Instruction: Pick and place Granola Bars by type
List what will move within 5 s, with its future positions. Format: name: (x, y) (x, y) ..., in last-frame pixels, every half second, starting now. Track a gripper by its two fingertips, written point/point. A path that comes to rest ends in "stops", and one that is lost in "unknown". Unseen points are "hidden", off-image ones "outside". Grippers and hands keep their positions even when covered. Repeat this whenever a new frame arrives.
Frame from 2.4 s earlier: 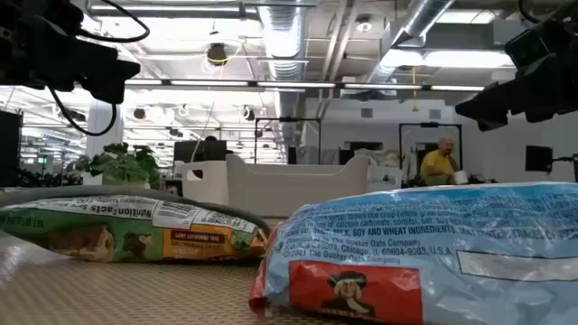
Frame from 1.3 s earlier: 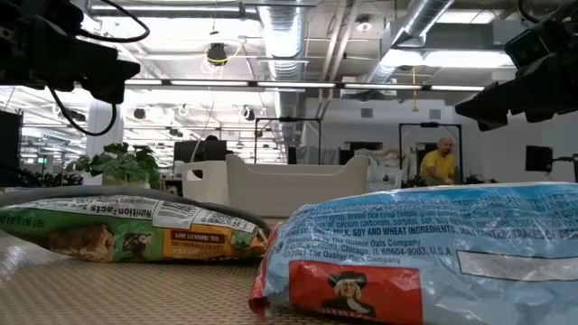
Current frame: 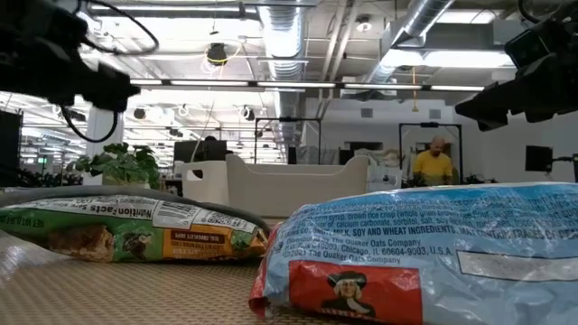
blue granola bar: hidden hidden hidden hidden hidden hidden hidden (229, 117) (280, 45) (261, 92) (235, 120)
robot's left gripper: (137, 95)/(114, 88) (150, 144)/(134, 133) (141, 177)/(141, 176) (114, 205)/(116, 208) (114, 207)/(115, 209) (122, 218)/(121, 222) (149, 209)/(148, 210) (245, 114)/(244, 111) (288, 49)/(289, 47) (264, 95)/(266, 95) (240, 124)/(242, 125)

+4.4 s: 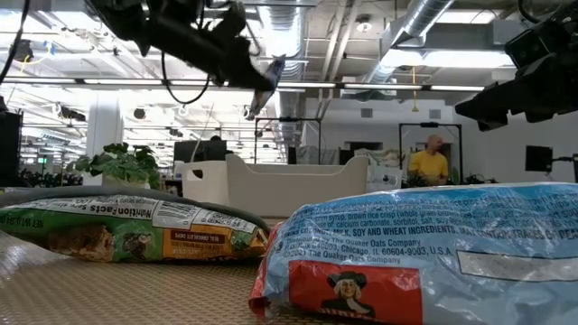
blue granola bar: (266, 88) (235, 120) hidden hidden hidden hidden hidden hidden hidden hidden hidden
robot's left gripper: (270, 89)/(272, 89) (240, 120)/(243, 121) (239, 166)/(241, 166) (237, 165)/(243, 167) (248, 107)/(249, 104) (134, 136)/(127, 126) (40, 157)/(43, 154) (38, 181)/(40, 186) (48, 205)/(49, 212) (56, 216)/(56, 221) (115, 191)/(115, 190)

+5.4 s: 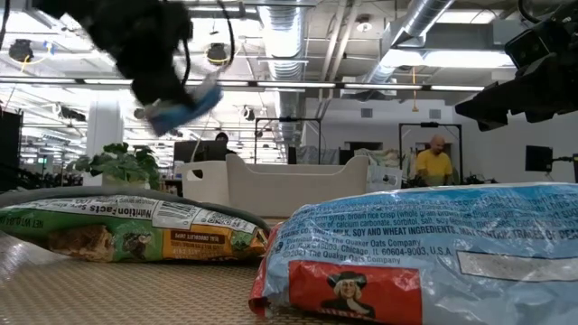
blue granola bar: (184, 107) (235, 44) (238, 84) (242, 124) (245, 155) hidden hidden hidden hidden hidden hidden
robot's left gripper: (200, 109)/(200, 107) (249, 46)/(249, 44) (238, 92)/(240, 92) (245, 136)/(246, 137) (241, 162)/(242, 163) (241, 158)/(246, 160) (251, 96)/(251, 92) (171, 55)/(144, 34) outside outside outside

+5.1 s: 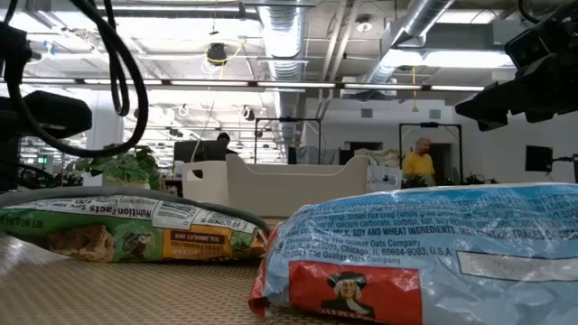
green granola bar: hidden hidden hidden hidden (258, 34) (286, 101) (300, 143) hidden hidden hidden hidden
robot's left gripper: outside outside (101, 79)/(90, 76) outside (270, 35)/(271, 34) (294, 105)/(295, 106) (293, 158)/(293, 158) (291, 176)/(291, 176) (293, 174)/(293, 176) (286, 139)/(287, 138) (201, 133)/(200, 122)

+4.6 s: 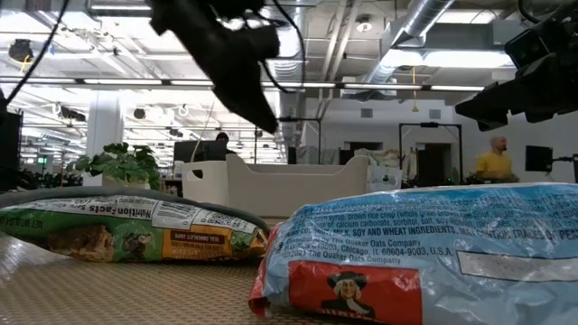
robot's left gripper: (276, 132)/(277, 130) (176, 138)/(176, 125) (61, 149)/(63, 132) outside outside outside outside outside outside outside (200, 4)/(198, 4)

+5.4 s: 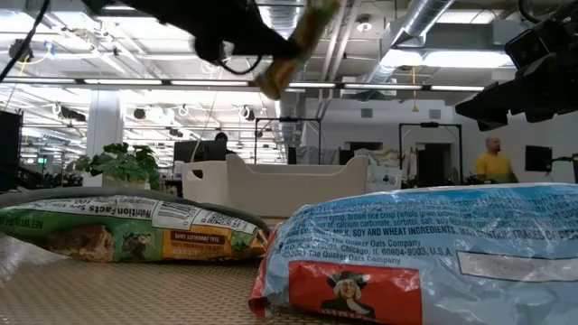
green granola bar: (125, 228) (125, 228) (125, 228) (125, 228) (125, 228) (125, 228) (125, 228) (125, 228) (135, 190) (146, 151) (157, 112)
green granola bar: (298, 46) (303, 91) (297, 150) hidden hidden hidden hidden hidden hidden hidden hidden
robot's left gripper: (297, 51)/(298, 52) (302, 97)/(303, 97) (295, 154)/(295, 154) (298, 155)/(298, 157) (328, 111)/(331, 113) (323, 32)/(302, 25) (55, 94)/outside (155, 180)/(111, 170) (172, 235)/(127, 238) (167, 257)/(133, 265) (184, 137)/(178, 134)

